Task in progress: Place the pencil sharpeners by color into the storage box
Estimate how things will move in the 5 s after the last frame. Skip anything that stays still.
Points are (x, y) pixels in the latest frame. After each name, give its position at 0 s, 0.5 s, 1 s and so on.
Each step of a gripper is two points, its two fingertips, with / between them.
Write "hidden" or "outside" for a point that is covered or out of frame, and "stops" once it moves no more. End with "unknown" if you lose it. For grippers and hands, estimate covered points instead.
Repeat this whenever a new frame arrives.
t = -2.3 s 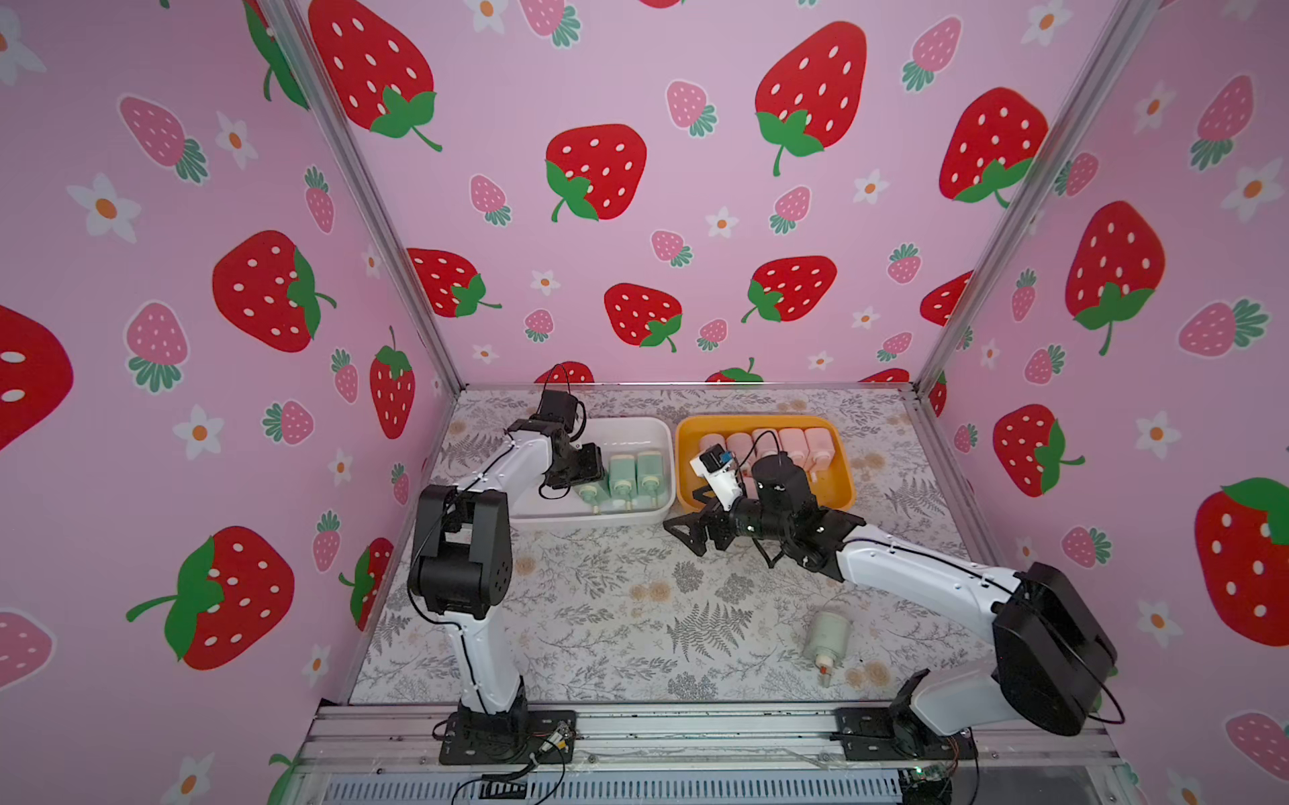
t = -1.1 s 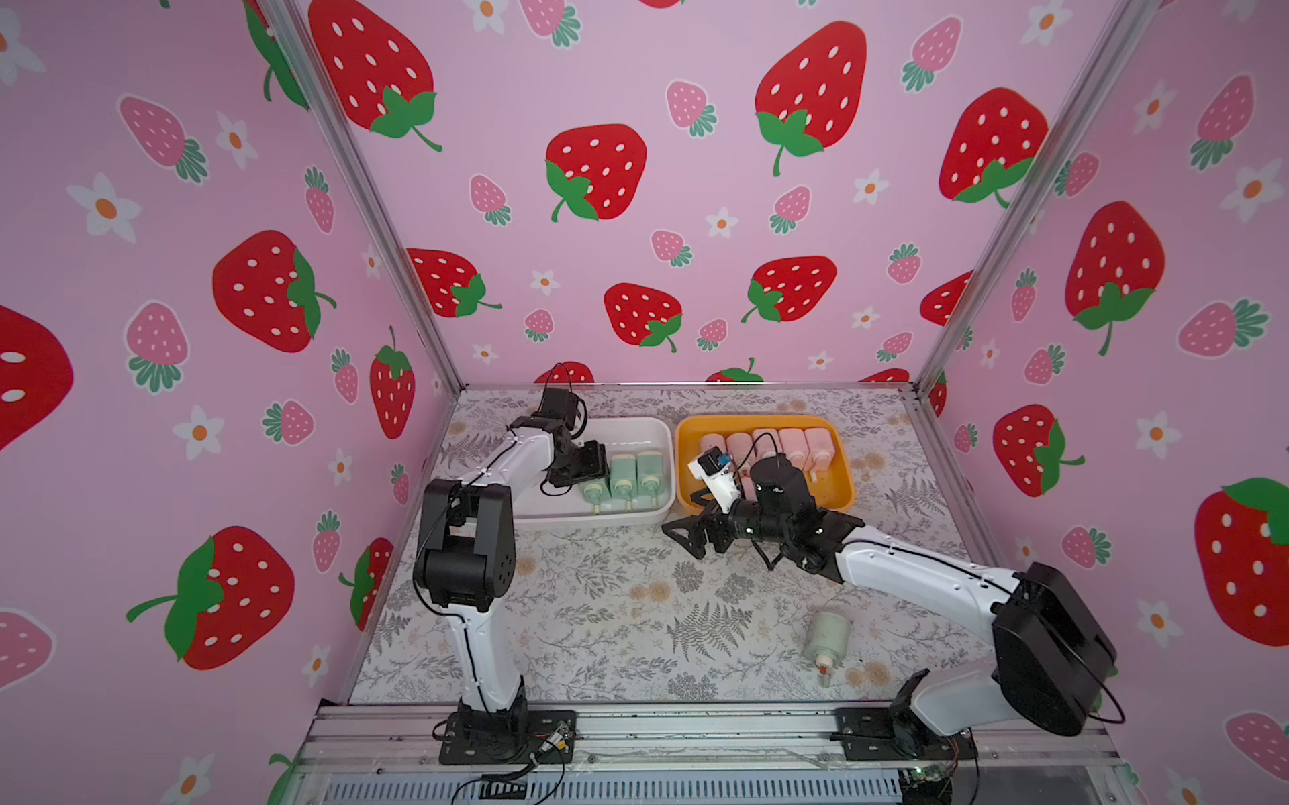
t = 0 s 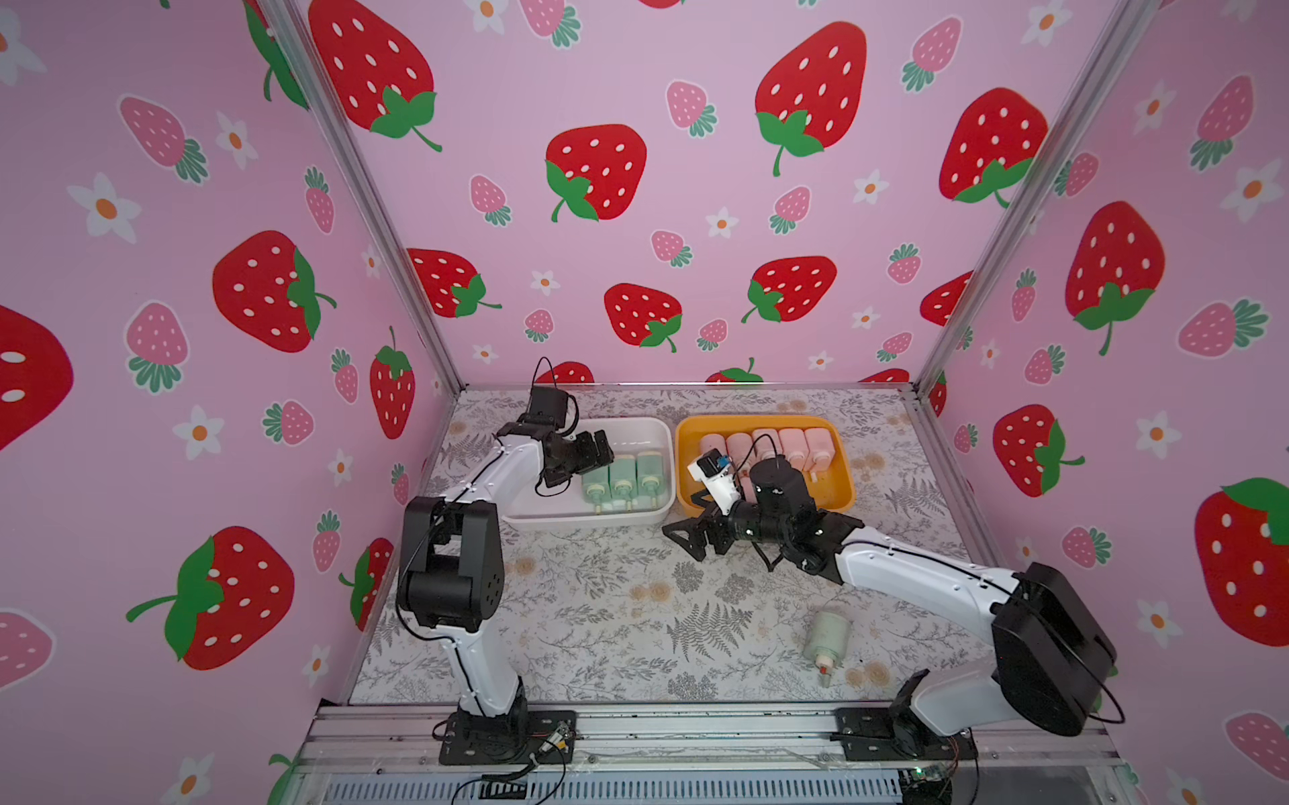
green pencil sharpener: (826, 640) (826, 640) (826, 640) (826, 640) (826, 640) (826, 640) (826, 640) (826, 640) (826, 640) (826, 640) (799, 606)
robot's left gripper: (574, 473)/(613, 455) (583, 473)/(618, 452) (584, 476)/(619, 454) (585, 476)/(620, 454) (576, 472)/(613, 452) (614, 464)/(658, 456) (686, 505)/(732, 522) (699, 518)/(741, 544) (699, 526)/(740, 554) stops
robot's right gripper: (664, 530)/(690, 499) (666, 529)/(694, 499) (667, 529)/(695, 499) (667, 529)/(695, 499) (677, 527)/(708, 499) (713, 529)/(754, 511) (790, 571)/(843, 572) (817, 593)/(858, 608) (817, 616)/(854, 632) (820, 620)/(853, 633) (809, 590)/(839, 607)

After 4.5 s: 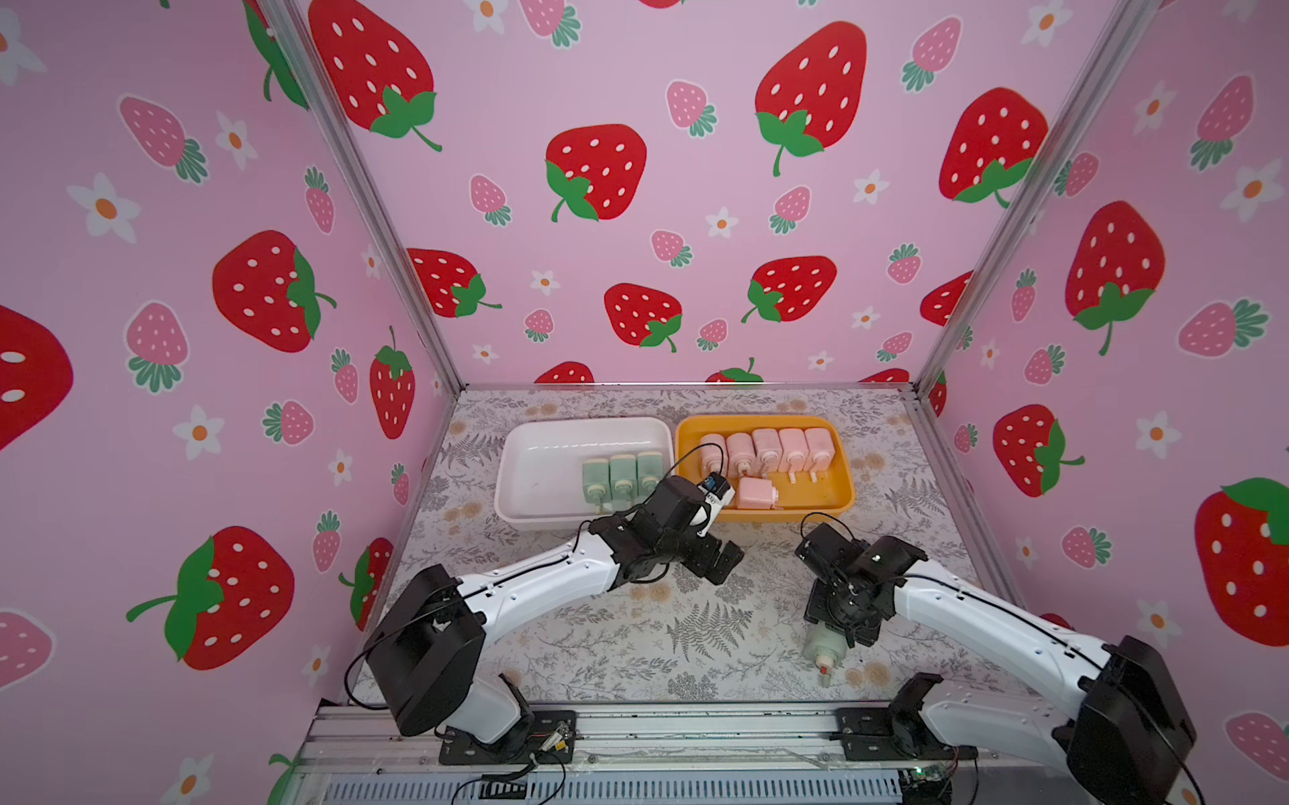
green pencil sharpener: (826, 640) (799, 606) (772, 573) (750, 564) (742, 566) (741, 566) (740, 567) (737, 570) hidden hidden hidden
robot's left gripper: (702, 529)/(742, 556) (702, 527)/(742, 555) (693, 534)/(733, 568) (692, 548)/(730, 581) (707, 561)/(740, 592) (719, 561)/(746, 586) (717, 565)/(749, 594) (710, 569)/(745, 601) (723, 555)/(758, 583) (727, 559)/(751, 579) (705, 531)/(733, 546)
robot's right gripper: (820, 620)/(853, 633) (809, 590)/(839, 607) (780, 545)/(808, 564) (751, 551)/(775, 571) (738, 549)/(761, 570) (737, 543)/(760, 564) (732, 547)/(757, 570) (729, 533)/(767, 569) (781, 510)/(823, 546) (807, 510)/(853, 541) (775, 499)/(824, 506)

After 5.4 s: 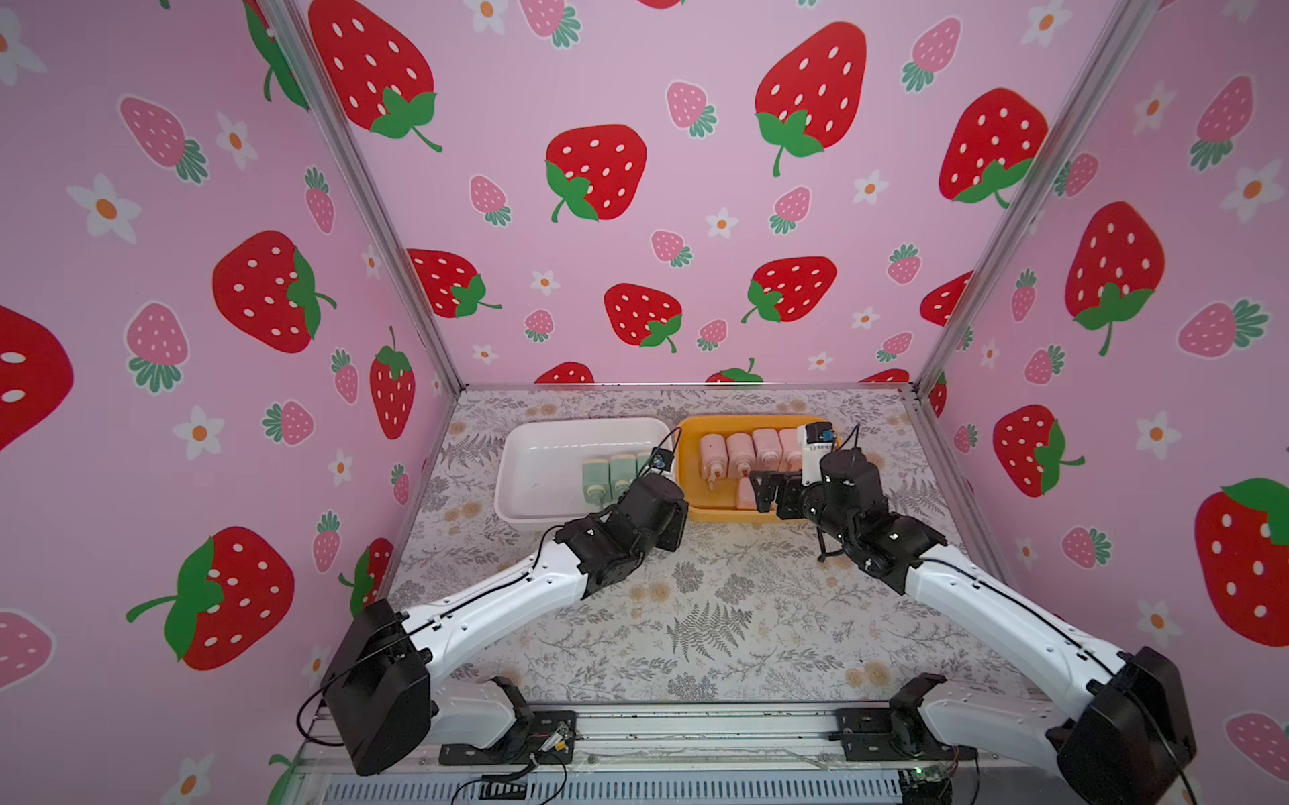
robot's left gripper: (645, 499)/(676, 507) (578, 469)/(609, 469) (550, 459)/(580, 456) (530, 472)/(554, 461) (538, 482)/(560, 469) (551, 489)/(573, 477) (555, 483)/(583, 471) (550, 469)/(584, 455) (524, 478)/(569, 463) (499, 520)/(548, 508) (500, 509)/(546, 499)
robot's right gripper: (752, 472)/(797, 470) (749, 467)/(795, 463) (758, 465)/(805, 463) (759, 465)/(806, 462) (760, 463)/(808, 461) (764, 462)/(812, 461) (768, 464)/(816, 463) (770, 466)/(819, 465) (826, 479)/(878, 482) (848, 492)/(895, 498) (825, 496)/(867, 493)

